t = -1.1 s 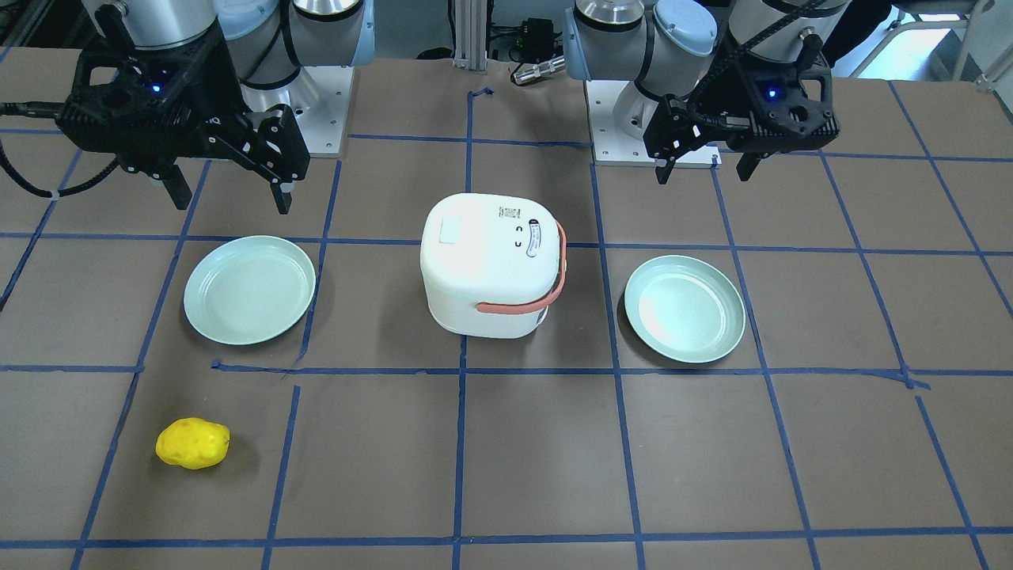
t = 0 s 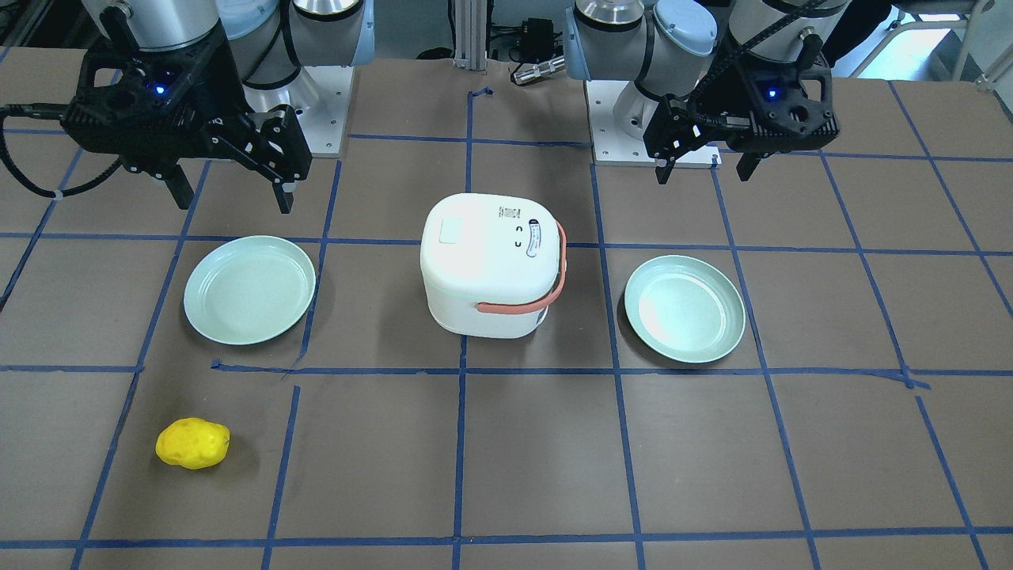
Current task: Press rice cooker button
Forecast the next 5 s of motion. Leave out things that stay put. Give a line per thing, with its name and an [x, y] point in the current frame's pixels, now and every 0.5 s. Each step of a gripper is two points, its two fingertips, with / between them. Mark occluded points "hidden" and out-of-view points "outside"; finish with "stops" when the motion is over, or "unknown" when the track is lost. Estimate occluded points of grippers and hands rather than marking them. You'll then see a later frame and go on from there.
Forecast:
robot's right gripper: [283, 209]/[191, 203] [284, 209]/[192, 203] [314, 208]/[226, 203] [386, 203]/[309, 200] [432, 216]/[369, 214] [434, 221]/[421, 220] [439, 235]/[439, 235] [440, 242]/[440, 242] [442, 240]/[423, 239] [400, 229]/[329, 226] [326, 234]/[240, 235]

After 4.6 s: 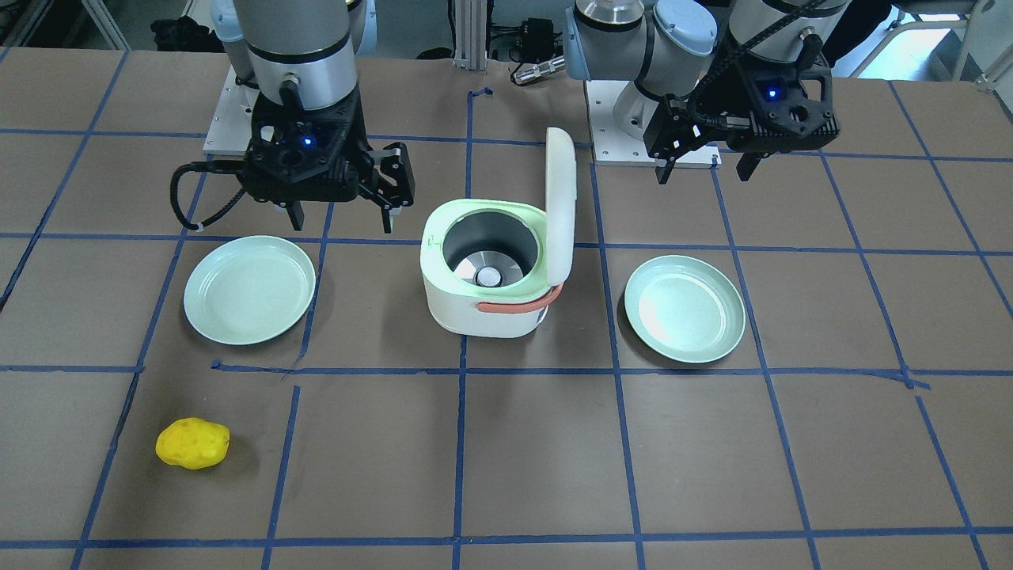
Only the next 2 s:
robot's right gripper: [385, 229]/[304, 226] [308, 232]/[220, 234] [289, 222]/[200, 223] [288, 213]/[199, 212] [290, 209]/[201, 208]

